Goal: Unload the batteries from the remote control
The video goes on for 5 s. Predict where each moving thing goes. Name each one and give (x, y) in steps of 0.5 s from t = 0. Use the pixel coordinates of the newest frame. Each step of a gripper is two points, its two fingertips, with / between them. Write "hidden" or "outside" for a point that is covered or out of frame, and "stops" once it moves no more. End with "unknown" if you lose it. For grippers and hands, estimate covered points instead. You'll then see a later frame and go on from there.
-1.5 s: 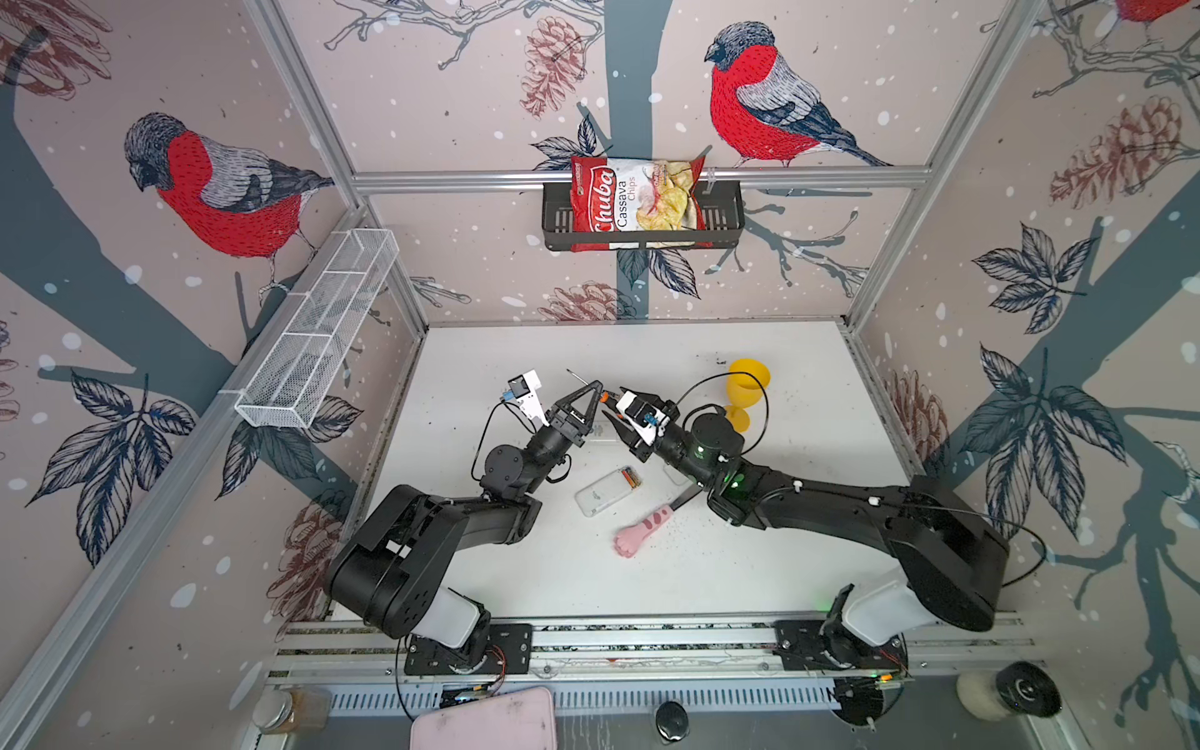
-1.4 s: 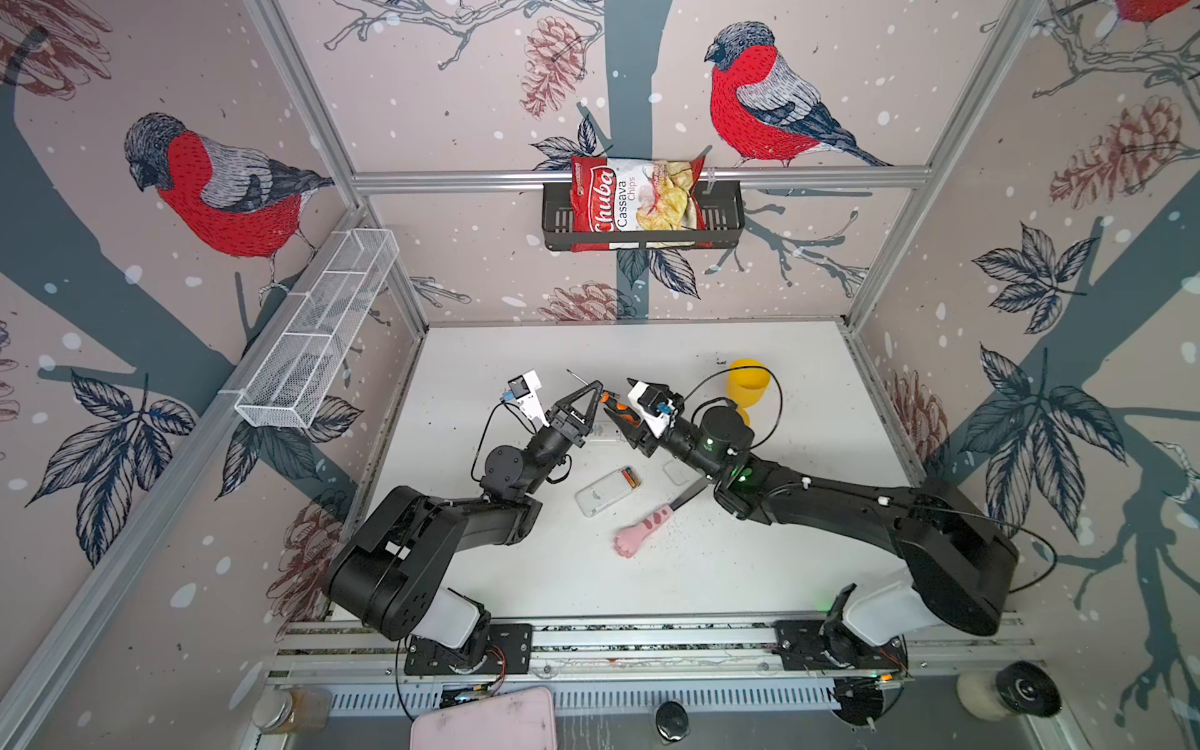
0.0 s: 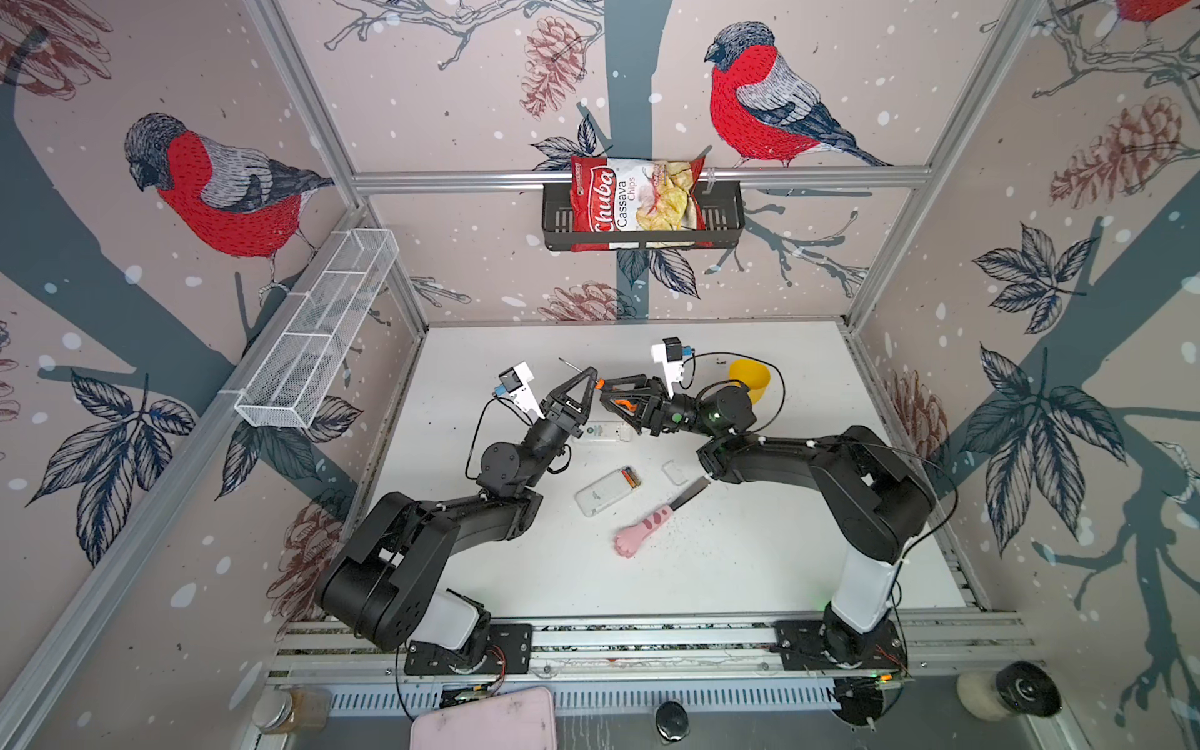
orange and black screwdriver: (604, 390) (607, 383) (610, 376) (621, 382) (635, 409) (652, 422) (659, 425) (664, 431) stops
robot's left gripper: (593, 370)/(594, 370) (594, 369)/(595, 370) (593, 373)/(594, 373) (574, 392)/(587, 398) (552, 422)/(567, 426) (544, 428)/(575, 426) (567, 430)/(593, 429) (577, 471)/(614, 479) (566, 490)/(608, 501) (582, 490)/(622, 504) (573, 488)/(612, 499)
robot's right gripper: (602, 396)/(600, 385) (601, 389)/(600, 383) (602, 387)/(602, 383) (626, 382)/(629, 376) (642, 418)/(646, 410) (644, 426)/(648, 420) (658, 428)/(663, 422) (664, 436)/(668, 430) stops

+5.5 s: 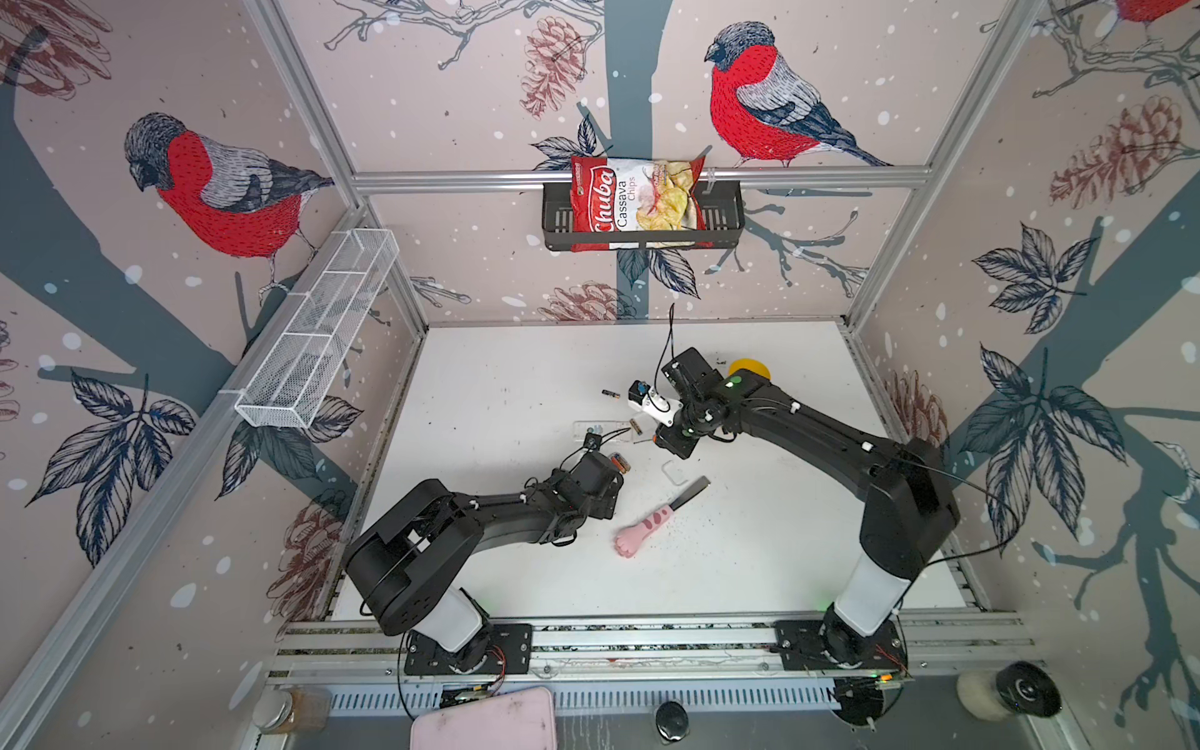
orange and black screwdriver: (660, 441) (657, 441) (654, 442) (649, 448) (643, 450) stops
rounded white remote control: (602, 480) (592, 468) stops
robot's left gripper: (569, 479)/(607, 489) (555, 479)/(594, 481) (536, 485)/(576, 482) (524, 473)/(564, 466) (544, 461)/(573, 458) (541, 462)/(583, 458) (543, 465)/(582, 462) (553, 460)/(588, 457) stops
robot's right gripper: (658, 445)/(663, 437) (654, 445)/(659, 437) (651, 446)/(655, 439) (649, 454)/(653, 446) (643, 455)/(647, 447) stops

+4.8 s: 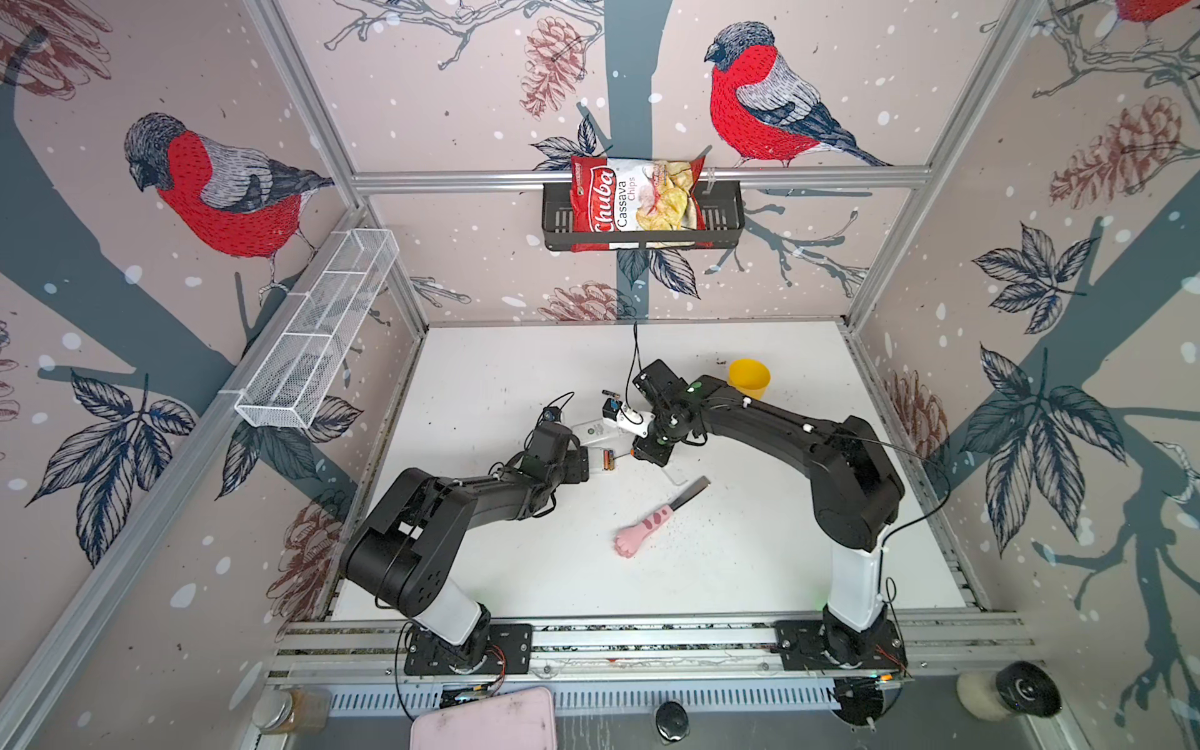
orange and black screwdriver: (637, 450) (639, 454) (639, 457) (638, 453) (639, 448) (641, 449) (640, 454) (638, 462) (635, 475) stops
dark orange battery: (613, 459) (611, 459) (611, 459) (611, 459) (611, 459) (611, 461) (609, 463) (605, 466) (601, 478) stops
robot's right gripper: (636, 458)/(640, 450) (637, 459)/(640, 452) (637, 465)/(640, 458) (636, 458)/(640, 451) (635, 453)/(638, 446) (637, 447)/(640, 440) (641, 460)/(645, 453) (637, 465)/(641, 458) (634, 488)/(637, 480) stops

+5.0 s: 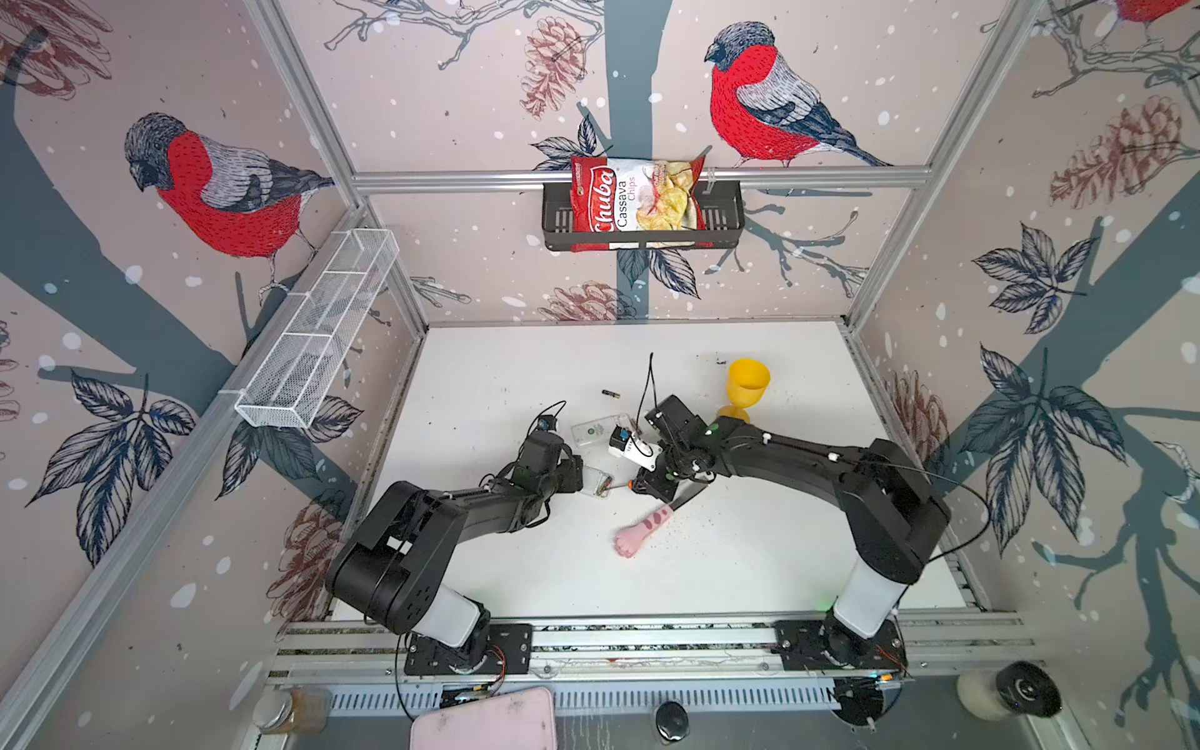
orange and black screwdriver: (636, 484) (637, 477) (637, 471) (639, 465) (642, 462) (660, 452) (709, 456) (716, 463) (718, 468) stops
dark orange battery: (604, 486) (606, 479) (607, 472) (610, 461) (613, 451) stops
robot's left gripper: (553, 465)/(583, 464) (558, 464)/(586, 464) (560, 464)/(587, 464) (560, 465)/(588, 464) (560, 466)/(587, 466) (548, 448)/(589, 447) (551, 449)/(591, 451) (550, 455)/(590, 458) (547, 454)/(587, 457) (518, 426)/(561, 420) (491, 408)/(534, 396)
robot's right gripper: (635, 491)/(638, 483) (635, 484)/(639, 477) (638, 477)/(642, 470) (639, 471)/(643, 464) (640, 467)/(644, 461) (656, 458)/(662, 452) (706, 459)/(713, 456) (714, 466)/(722, 465) (710, 476)/(727, 475) (715, 457)/(734, 457) (796, 418)/(832, 433)

